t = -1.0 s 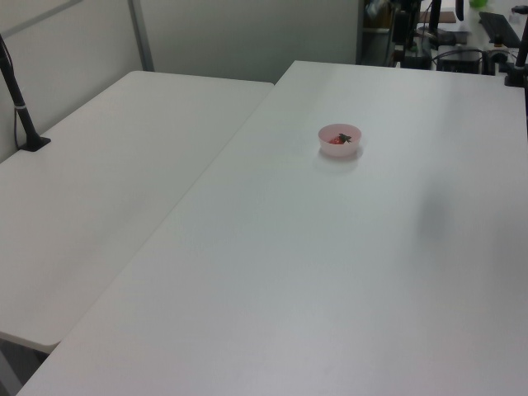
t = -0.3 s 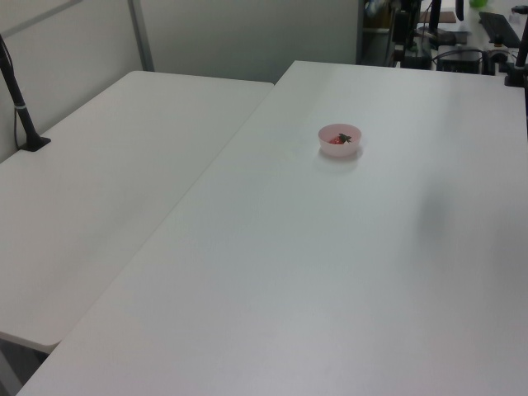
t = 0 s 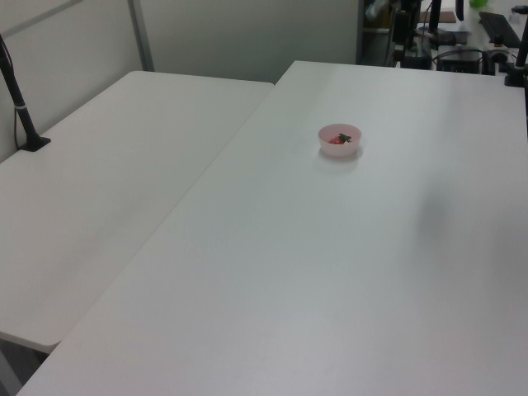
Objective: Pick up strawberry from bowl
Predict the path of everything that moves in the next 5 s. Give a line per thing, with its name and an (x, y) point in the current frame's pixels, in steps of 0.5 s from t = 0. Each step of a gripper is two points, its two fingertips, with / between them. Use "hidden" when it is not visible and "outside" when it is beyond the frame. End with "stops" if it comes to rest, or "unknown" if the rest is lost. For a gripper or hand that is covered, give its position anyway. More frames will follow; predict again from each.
black robot gripper: (398, 60)/(410, 49) (399, 58)/(411, 47) (392, 58)/(405, 48) (358, 86)/(376, 73) (339, 120)/(358, 108) (334, 139)/(351, 128) (332, 142)/(351, 131) (335, 146)/(352, 135) (339, 146)/(349, 139) (341, 143)/(349, 138) (339, 141)/(350, 136)

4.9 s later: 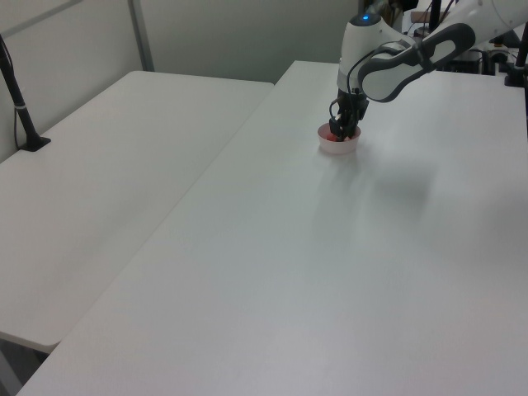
red strawberry: (337, 137) (342, 136) (343, 132) (344, 128) (358, 112) (375, 121) (397, 126) (412, 118) (415, 126) stops
pink bowl: (339, 138) (343, 136) (348, 132) stops
black robot gripper: (340, 141)/(350, 136) (334, 141)/(351, 134) (334, 136)/(347, 128) (334, 132)/(346, 124) (347, 118)/(359, 109) (364, 129)/(373, 118) (386, 135)/(392, 123) (399, 125)/(406, 112) (395, 125)/(407, 108) (384, 82)/(403, 67) (387, 64)/(411, 52)

